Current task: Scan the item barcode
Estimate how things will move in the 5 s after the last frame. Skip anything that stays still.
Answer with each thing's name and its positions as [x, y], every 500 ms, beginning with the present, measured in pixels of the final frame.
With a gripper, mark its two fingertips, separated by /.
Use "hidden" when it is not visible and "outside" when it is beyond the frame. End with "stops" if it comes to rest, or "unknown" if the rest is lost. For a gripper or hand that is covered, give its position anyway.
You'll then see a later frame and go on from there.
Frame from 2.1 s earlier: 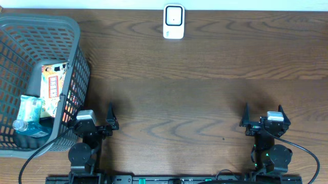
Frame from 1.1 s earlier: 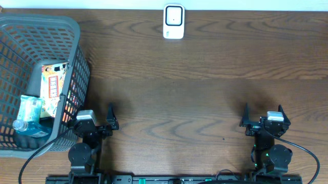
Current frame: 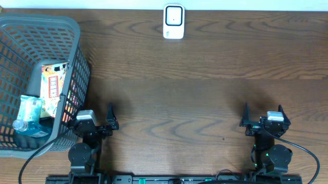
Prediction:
robot's left gripper: [83, 106]/[110, 104] [83, 106]/[110, 104] [83, 106]/[110, 104] [83, 106]/[110, 104] [100, 101]/[125, 107] [92, 80]/[121, 88] [76, 57]/[109, 58] [8, 83]/[35, 56] [9, 132]/[19, 100] [10, 141]/[16, 112] [16, 140]/[24, 113]

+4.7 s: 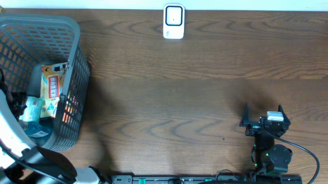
blue mouthwash bottle: [32, 128] [32, 128] [32, 128] [33, 123] [35, 111] [29, 67] [81, 55] [154, 68] [183, 92] [181, 93] [180, 93]
robot's left gripper: [13, 140]/[20, 112] [21, 140]/[28, 114] [26, 138]/[32, 113] [27, 130]/[30, 121] [22, 118]/[24, 108] [10, 76]/[10, 65] [70, 59]/[73, 50] [148, 62]/[155, 57] [176, 86]/[184, 85] stops

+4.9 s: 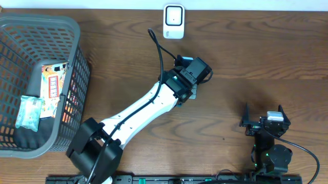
robot's left gripper: [176, 85]/[185, 86] [172, 86]/[189, 87] [168, 85]/[192, 88] [153, 65]/[182, 65] [124, 56]/[156, 53] [61, 62]/[95, 47] [2, 117]/[19, 85] [36, 120]/[49, 93] [58, 127]/[69, 104] [70, 124]/[76, 115] [41, 105]/[46, 95]

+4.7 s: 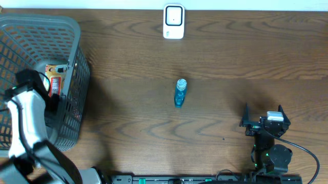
small orange tissue pack: hidden hidden [12, 107] [34, 98] [48, 93] [61, 90] [97, 70] [147, 63] hidden [156, 96] [156, 96]
robot's left gripper: [65, 122]/[70, 113] [29, 102]/[35, 91] [31, 107]/[36, 97] [56, 93]/[61, 86] [71, 92]/[75, 87] [80, 88]/[86, 86] [110, 74]/[116, 72] [148, 75]/[157, 71] [152, 93]/[160, 86] [150, 105]/[166, 90] [133, 78]/[156, 65]

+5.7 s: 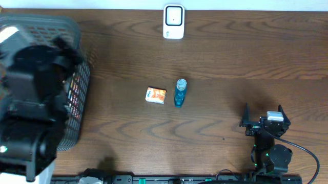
grey plastic basket: [39, 85] [39, 85] [39, 85] [39, 85] [39, 85] [39, 85] [37, 85] [36, 85] [36, 85] [35, 89] [34, 94]
yellow packet with red label: [56, 91] [56, 91] [56, 91] [56, 91] [56, 91] [56, 91] [54, 91] [54, 90] [54, 91] [52, 93] [51, 98]
robot's left gripper: [19, 67]/[52, 41] outside/[1, 83] [12, 128]/[22, 99] [25, 130]/[32, 103] [34, 125]/[39, 100] [30, 129]/[36, 106] [31, 119]/[33, 111] [34, 123]/[34, 122] [16, 129]/[21, 103] [26, 154]/[22, 130] [34, 152]/[21, 132]

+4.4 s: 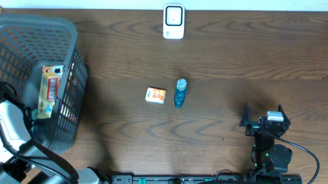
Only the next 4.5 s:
mint green wipes pack: [25, 118] hidden hidden hidden [22, 121] [12, 95] [52, 52] [131, 63] [152, 72] [139, 83]
grey plastic basket: [36, 87] [34, 94] stops
yellow packet with red label: [53, 92] [51, 98] stops
robot's left gripper: [24, 151]/[22, 126] [34, 154]/[23, 132] [29, 151]/[13, 131] [26, 152]/[10, 133] [18, 139]/[17, 137] [7, 112]/[6, 109] [43, 48]/[44, 47] [147, 52]/[148, 51] [142, 77]/[143, 75] [130, 92]/[130, 90]

